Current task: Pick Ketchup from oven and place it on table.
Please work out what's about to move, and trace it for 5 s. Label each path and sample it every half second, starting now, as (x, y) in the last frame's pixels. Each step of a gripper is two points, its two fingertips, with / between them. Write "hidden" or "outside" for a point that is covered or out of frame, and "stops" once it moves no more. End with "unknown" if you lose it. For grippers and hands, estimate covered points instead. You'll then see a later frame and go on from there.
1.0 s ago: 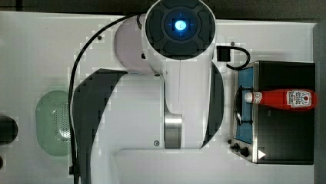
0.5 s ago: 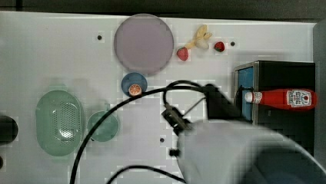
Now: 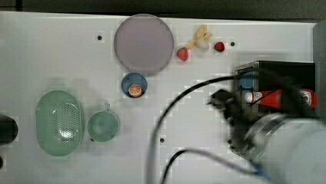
red ketchup bottle: (283, 99) (283, 99) (283, 99) (283, 99) (286, 97) (289, 96) (292, 96) (266, 83) (222, 96) (179, 109) hidden
gripper: (242, 140)/(221, 104) (277, 125)/(267, 94) (299, 118)/(294, 89) (301, 109)/(301, 81) (292, 113)/(292, 91) (301, 110)/(302, 91) (299, 112)/(297, 91) (270, 75)/(262, 48) (186, 74)/(171, 55) (172, 100)/(160, 87) (178, 112)/(168, 100)

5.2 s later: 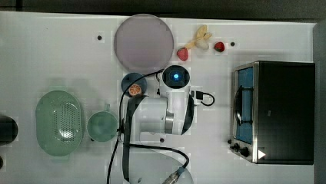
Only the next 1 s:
red ketchup bottle: hidden (177, 123) (181, 137)
gripper: (180, 114)/(168, 101) (183, 117)/(168, 101) (191, 75)/(171, 51)

